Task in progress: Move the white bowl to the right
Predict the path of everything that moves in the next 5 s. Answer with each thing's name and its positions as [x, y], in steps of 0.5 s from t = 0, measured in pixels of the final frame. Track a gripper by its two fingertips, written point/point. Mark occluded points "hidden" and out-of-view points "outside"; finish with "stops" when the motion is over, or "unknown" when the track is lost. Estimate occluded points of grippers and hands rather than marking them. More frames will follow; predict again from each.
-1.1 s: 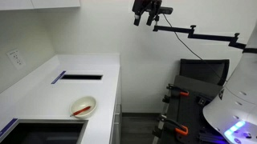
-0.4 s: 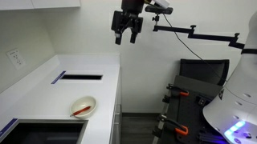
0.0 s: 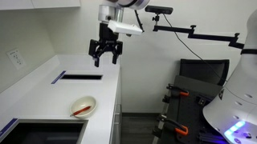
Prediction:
white bowl: [84, 107] [84, 107] [84, 107] [84, 107] [84, 107] [83, 108] [78, 104] [78, 95] [81, 86] [83, 86] [84, 86]
red pen: [81, 111] [81, 111] [81, 111] [81, 111] [81, 111] [80, 112] [73, 105] [73, 94] [76, 86] [78, 85] [80, 84]
gripper: [113, 64]/[97, 66] [100, 85]/[84, 89] [98, 88]/[82, 92] [104, 92]/[91, 97] [100, 99]/[87, 104] [93, 103]/[87, 105] [91, 103]/[89, 103] [88, 92]/[86, 92] [93, 84]/[91, 84] [94, 87]/[93, 87] [96, 84]/[89, 84]

